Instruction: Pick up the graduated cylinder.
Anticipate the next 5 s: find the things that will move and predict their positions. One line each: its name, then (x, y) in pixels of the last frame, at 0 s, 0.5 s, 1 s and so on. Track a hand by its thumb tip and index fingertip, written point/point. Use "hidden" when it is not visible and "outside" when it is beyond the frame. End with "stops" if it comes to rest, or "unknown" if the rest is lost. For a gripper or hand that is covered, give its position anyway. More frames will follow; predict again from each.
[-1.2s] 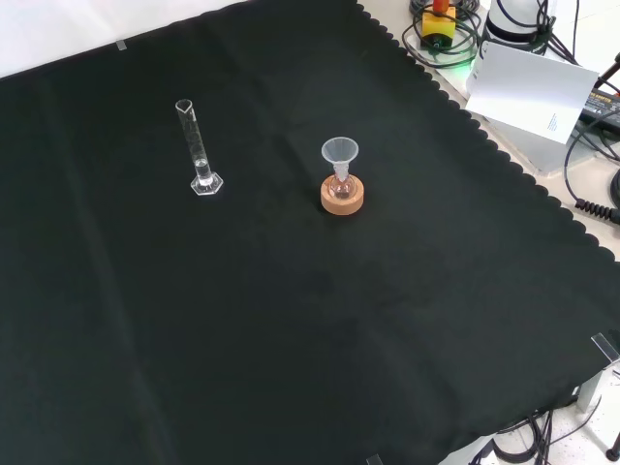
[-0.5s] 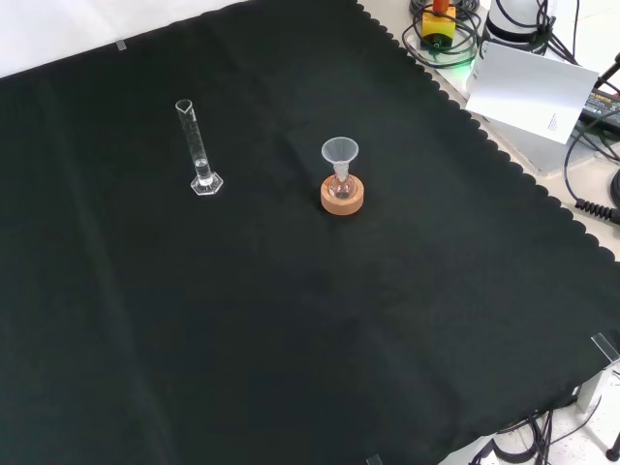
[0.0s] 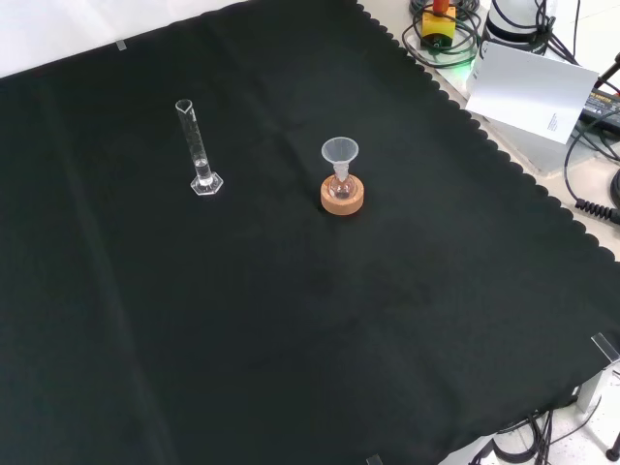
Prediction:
white and black robot hand: outside outside (235, 27)/(167, 4) (212, 46)/(141, 24) (197, 77)/(124, 58) (190, 100)/(122, 84) (202, 112)/(135, 100) (214, 124)/(148, 115) (215, 135)/(152, 128) (214, 140)/(155, 136) (214, 143)/(158, 140)

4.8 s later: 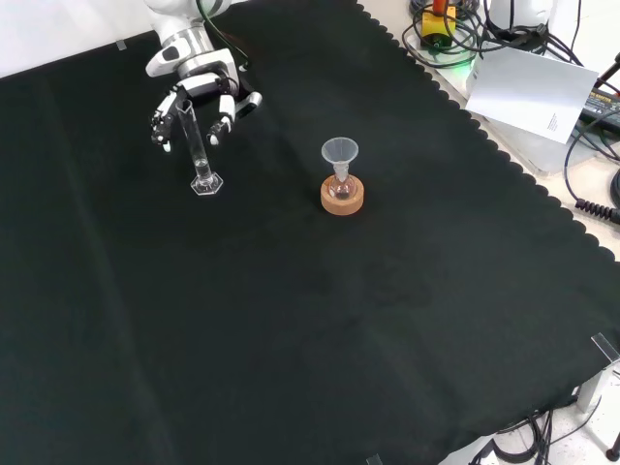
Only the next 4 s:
clear glass graduated cylinder: (197, 149) (197, 149) (197, 149) (197, 149) (197, 149) (197, 149) (199, 145) (196, 133) (199, 113)
white and black robot hand: (213, 141)/(157, 139) (215, 145)/(160, 143) (217, 150)/(163, 150) (212, 148)/(166, 148) (211, 149)/(167, 149) (213, 152)/(170, 153) (202, 150)/(182, 152) (201, 141)/(181, 145) (204, 122)/(183, 126)

